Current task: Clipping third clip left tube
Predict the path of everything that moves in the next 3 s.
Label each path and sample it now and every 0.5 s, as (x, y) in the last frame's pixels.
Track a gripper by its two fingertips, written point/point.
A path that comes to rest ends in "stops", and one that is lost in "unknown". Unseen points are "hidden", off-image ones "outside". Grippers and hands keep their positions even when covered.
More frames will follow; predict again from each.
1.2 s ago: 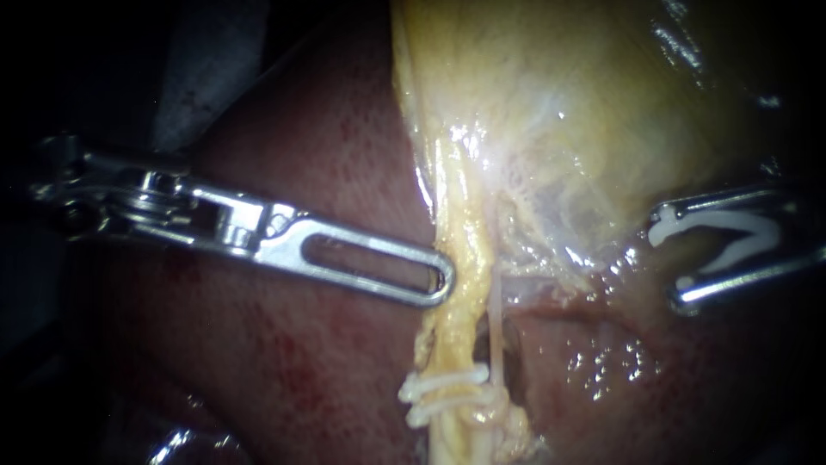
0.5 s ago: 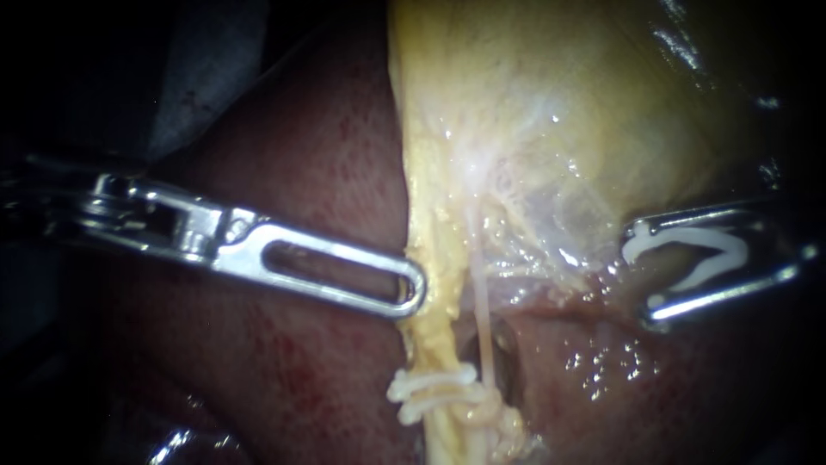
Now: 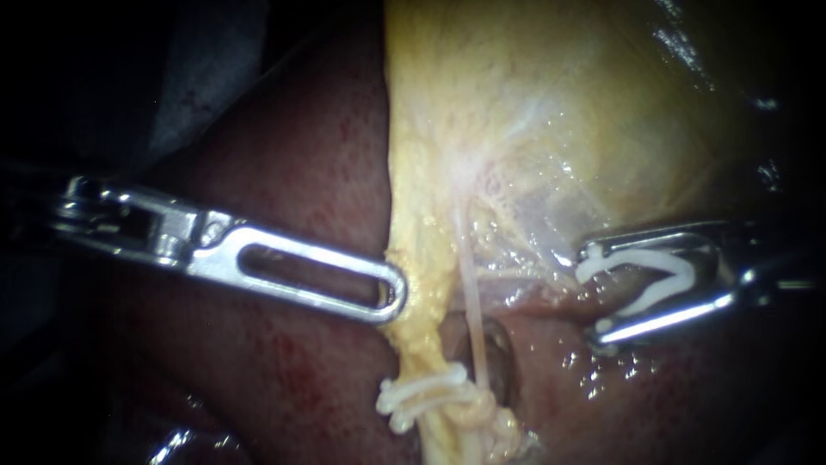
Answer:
white surgical clip: (639, 284) (524, 338) (467, 342) (429, 346) (412, 350) (401, 347) (394, 345)
right gripper: (580, 254)/(595, 341) (474, 313)/(475, 391) (422, 325)/(417, 391) (381, 332)/(378, 397) (365, 331)/(364, 398) (357, 329)/(356, 389) (348, 340)/(346, 363)

